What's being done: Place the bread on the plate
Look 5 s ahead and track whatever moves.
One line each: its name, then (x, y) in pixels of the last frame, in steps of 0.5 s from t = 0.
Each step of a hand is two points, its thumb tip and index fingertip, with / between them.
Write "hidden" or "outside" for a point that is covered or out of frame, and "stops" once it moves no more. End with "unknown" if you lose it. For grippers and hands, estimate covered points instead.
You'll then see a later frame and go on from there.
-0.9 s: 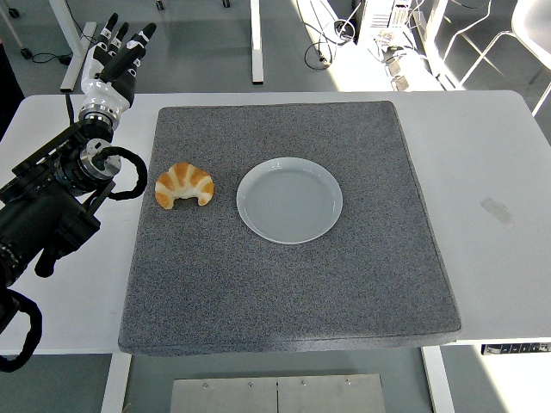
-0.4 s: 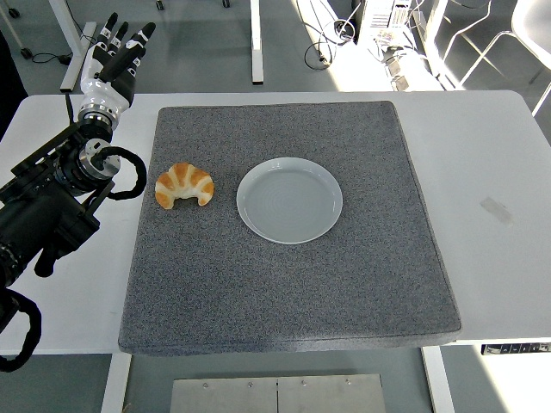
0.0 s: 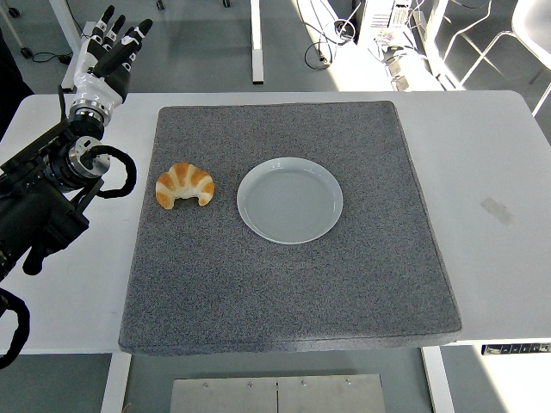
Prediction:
black and white robot hand: (150, 21)/(112, 7) (142, 14)/(106, 1) (166, 48)/(142, 0) (189, 99)/(184, 43) (186, 136)/(194, 84) (176, 166)/(192, 117) (163, 181)/(185, 133) (168, 189)/(191, 141) (179, 195)/(202, 148) (183, 199)/(206, 155) (184, 196)/(203, 165)

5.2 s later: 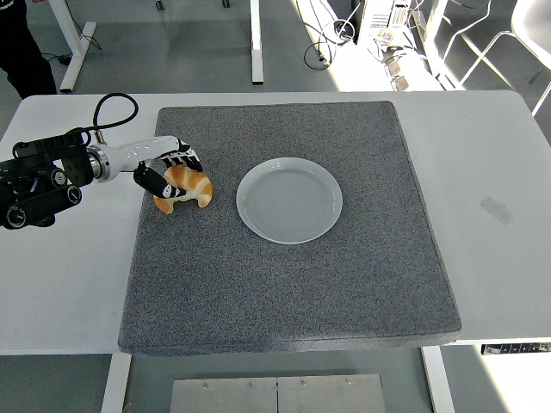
croissant: (183, 187) (184, 163) (191, 130) (227, 126) (275, 158) (279, 183) (284, 193) stops
black and white robot hand: (185, 193)/(201, 169) (186, 168)/(202, 146) (194, 134)/(210, 112) (229, 130)/(247, 108) (277, 163)/(295, 142) (282, 188)/(300, 169) (286, 198)/(304, 179) (289, 196)/(308, 169) (287, 159)/(298, 104) (241, 72)/(215, 25) (181, 26)/(136, 0)

